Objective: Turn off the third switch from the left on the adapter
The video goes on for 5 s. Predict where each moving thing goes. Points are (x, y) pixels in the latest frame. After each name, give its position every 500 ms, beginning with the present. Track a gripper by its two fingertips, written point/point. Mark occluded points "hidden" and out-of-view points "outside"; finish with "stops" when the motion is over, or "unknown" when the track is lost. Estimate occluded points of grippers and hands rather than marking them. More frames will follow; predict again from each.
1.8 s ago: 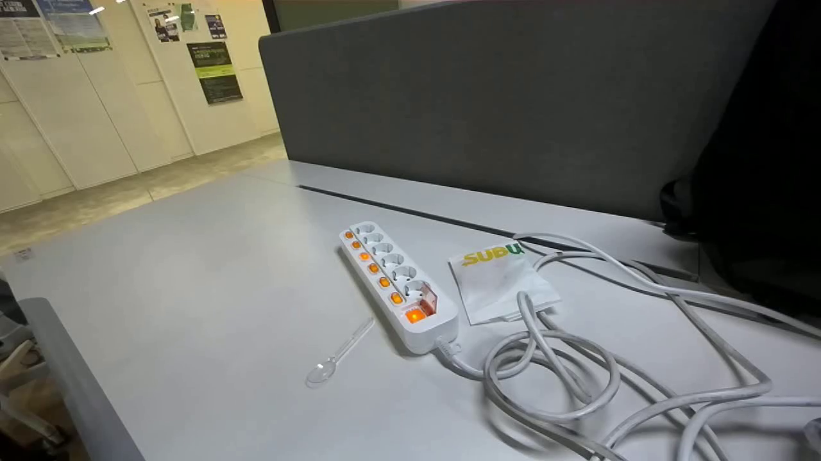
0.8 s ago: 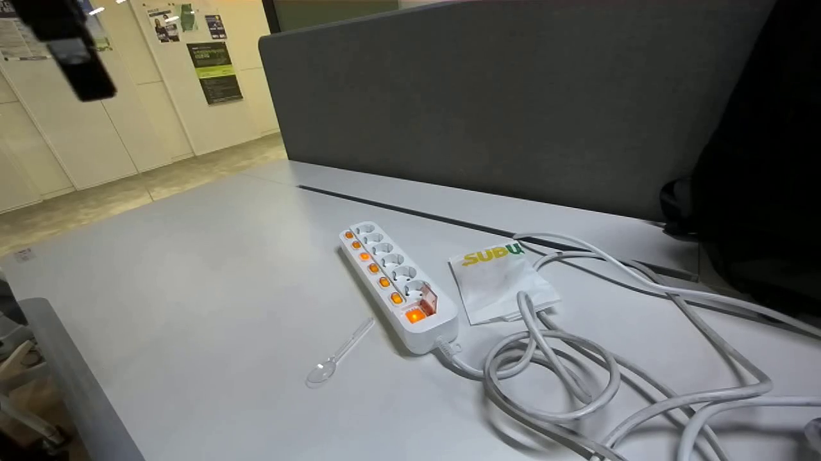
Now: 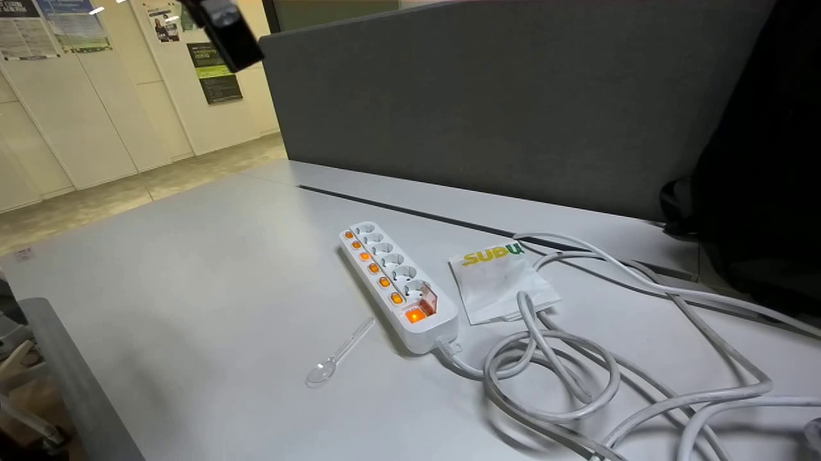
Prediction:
gripper: (254, 59)/(244, 65) (415, 78)/(383, 72) (382, 153)/(374, 146) (367, 172)/(366, 171) (347, 192)/(347, 192) (342, 219)/(341, 219) (360, 234)/(360, 234) (362, 237)/(361, 237) (362, 251)/(362, 251) (370, 253)/(369, 253) (362, 250)/(362, 250)

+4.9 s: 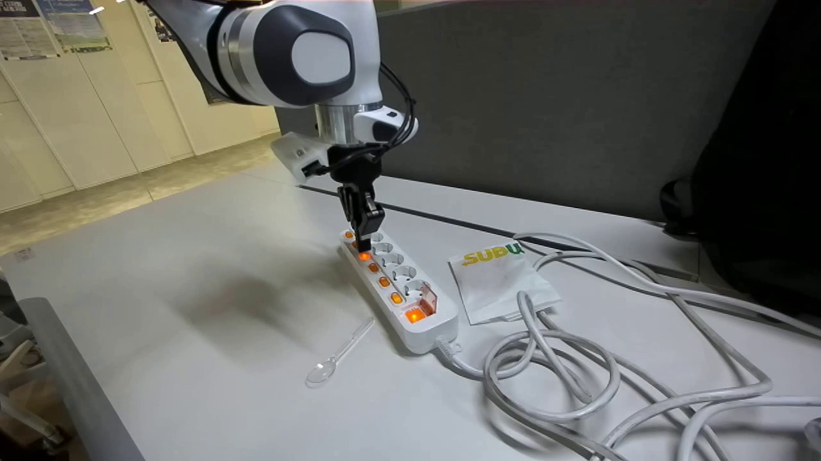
gripper: (365, 250)/(365, 250) (360, 252)/(360, 252) (362, 253)/(361, 253) (362, 255)/(362, 254) (363, 255)/(363, 254) (368, 253)/(368, 253) (368, 253)/(368, 253) (365, 254)/(365, 254) (363, 254)/(363, 253) (357, 253)/(357, 253) (347, 256)/(347, 256)

